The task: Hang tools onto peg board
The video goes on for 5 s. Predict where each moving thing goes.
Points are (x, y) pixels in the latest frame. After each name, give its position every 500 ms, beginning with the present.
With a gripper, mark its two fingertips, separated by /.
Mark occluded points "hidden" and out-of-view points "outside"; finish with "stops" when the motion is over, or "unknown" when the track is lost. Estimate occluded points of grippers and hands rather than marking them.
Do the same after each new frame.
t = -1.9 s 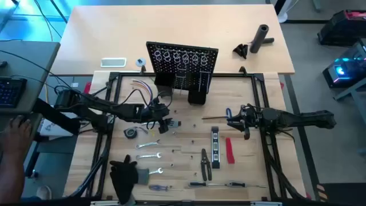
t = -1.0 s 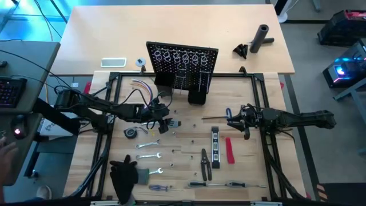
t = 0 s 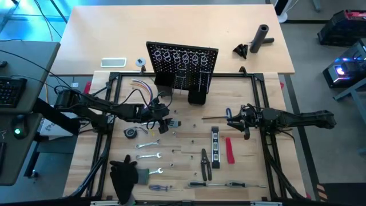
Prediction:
robot's left gripper: (169, 111)/(172, 118) (169, 111)/(172, 118) (169, 111)/(172, 118) (169, 111)/(172, 118) (171, 110)/(173, 117) (172, 110)/(174, 117) (172, 110)/(174, 117) (172, 110)/(174, 117) (172, 110)/(175, 117) (175, 107)/(178, 114) (176, 104)/(179, 112)

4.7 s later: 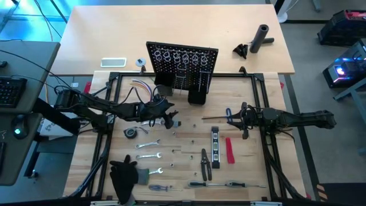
robot's left gripper: (175, 105)/(178, 112) (175, 101)/(177, 109) (174, 107)/(175, 115) (174, 109)/(176, 114) (175, 110)/(176, 114) (176, 111)/(177, 113) (176, 111)/(177, 113) (183, 113)/(184, 115) (195, 101)/(196, 103) (199, 98)/(198, 100) (198, 98)/(198, 101)

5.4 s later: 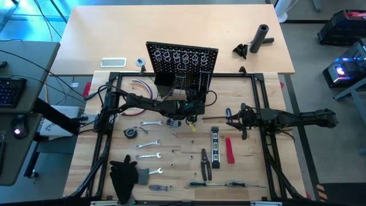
robot's left gripper: (198, 97)/(198, 102) (200, 96)/(201, 103) (198, 103)/(198, 110) (187, 105)/(188, 113) (169, 111)/(172, 118) (161, 121)/(163, 128) (158, 125)/(161, 132) stops
robot's right gripper: (226, 123)/(226, 119) (226, 123)/(226, 119) (225, 127)/(225, 123) (220, 127)/(219, 123) (208, 129)/(208, 125) (196, 129)/(196, 125) (193, 126)/(194, 122) (190, 125)/(190, 121) (189, 126)/(189, 123) (189, 124)/(190, 121) (190, 126)/(190, 125)

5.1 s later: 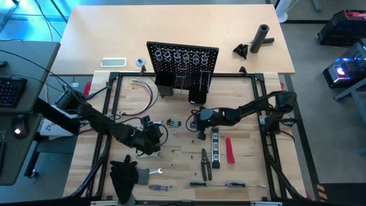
robot's left gripper: (160, 126)/(163, 133) (161, 125)/(163, 132) (162, 125)/(165, 132) (168, 126)/(170, 133) (174, 129)/(176, 136) (176, 132)/(176, 134) (187, 126)/(187, 128) (195, 102)/(196, 104) (200, 99)/(201, 102) (199, 97)/(200, 101) (199, 101)/(201, 107)
robot's right gripper: (190, 126)/(190, 124) (196, 105)/(196, 104) (198, 99)/(199, 96) (196, 103)/(198, 97) (196, 115)/(197, 109) (198, 121)/(200, 115) (209, 131)/(211, 125) (216, 134)/(218, 129) (217, 135)/(219, 130) (218, 137)/(220, 131) (212, 142)/(214, 136)

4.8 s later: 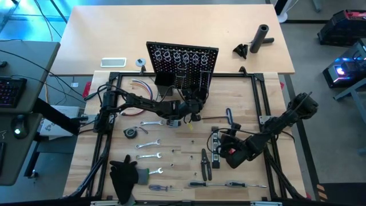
robot's left gripper: (199, 97)/(201, 103) (196, 105)/(197, 111) (184, 113)/(185, 120) (176, 123)/(177, 130) (174, 128)/(175, 135) (171, 128)/(172, 135) (164, 130)/(166, 136) (161, 133)/(163, 139) (162, 135)/(164, 141) (169, 142)/(170, 149) (170, 145)/(170, 152)
robot's right gripper: (217, 138)/(219, 132) (206, 148)/(207, 141) (197, 148)/(197, 141) (193, 143)/(193, 137) (191, 144)/(191, 139) (190, 144)/(190, 142) (191, 141)/(191, 139) (194, 120)/(195, 118) (197, 101)/(198, 99) (198, 95)/(199, 93) (198, 96)/(200, 92)

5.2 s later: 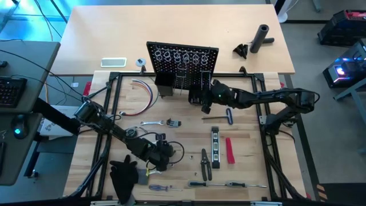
robot's left gripper: (170, 147)/(170, 154) (174, 147)/(174, 154) (176, 150)/(176, 153) (175, 151)/(175, 153) (182, 145)/(182, 147) (194, 132)/(194, 134) (194, 131)/(194, 133) (194, 131)/(194, 133) (194, 130)/(194, 132) (194, 130)/(194, 132) (193, 127)/(193, 132)
robot's right gripper: (198, 97)/(200, 93) (195, 107)/(196, 102) (197, 114)/(198, 109) (198, 119)/(199, 113) (202, 126)/(202, 120) (196, 135)/(196, 129) (194, 133)/(193, 127) (194, 135)/(193, 131) (194, 136)/(193, 128) (194, 134)/(193, 130) (194, 131)/(194, 129)

